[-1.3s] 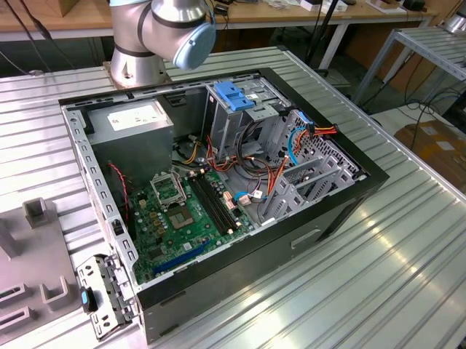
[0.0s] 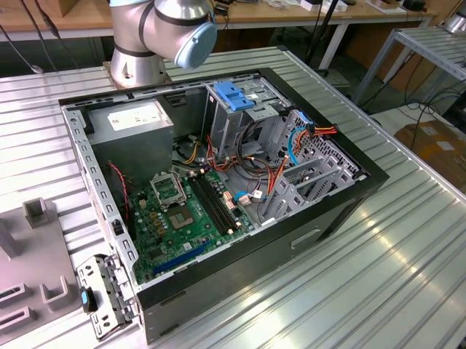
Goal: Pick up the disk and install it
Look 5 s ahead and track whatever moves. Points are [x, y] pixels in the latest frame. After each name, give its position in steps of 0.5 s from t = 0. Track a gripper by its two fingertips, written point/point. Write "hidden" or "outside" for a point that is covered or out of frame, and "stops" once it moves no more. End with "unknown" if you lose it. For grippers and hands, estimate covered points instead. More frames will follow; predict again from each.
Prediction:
hard disk in blue caddy: hidden hidden hidden [7, 103] [11, 93] [13, 85] [15, 78] [17, 72] [19, 68] [20, 65] [22, 64]

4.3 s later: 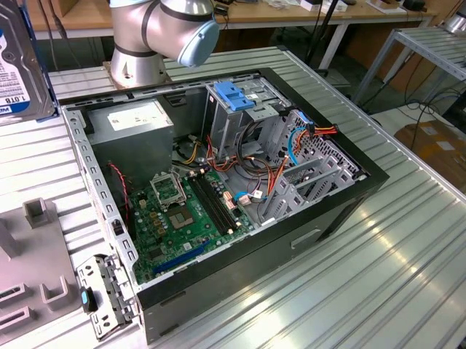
hard disk in blue caddy: [20, 66] [21, 64] [22, 63] [24, 62] [25, 61] [25, 61] [25, 61] [27, 60] [29, 59] stops

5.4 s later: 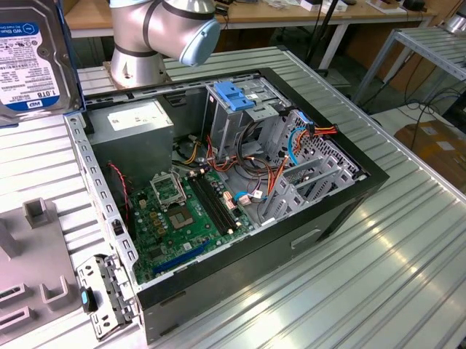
hard disk in blue caddy: [31, 58] [37, 57] [44, 56] [50, 55] [58, 53] [68, 53] [81, 52] [97, 51] [110, 51] [123, 52] [135, 52]
gripper: outside outside [8, 34]/[13, 46] [19, 33]/[24, 45] [30, 32]/[35, 44] [46, 30]/[51, 42] [53, 30]/[59, 41] [72, 28]/[78, 40] [92, 27]/[99, 37] [111, 25]/[118, 36] [124, 25]/[132, 36]

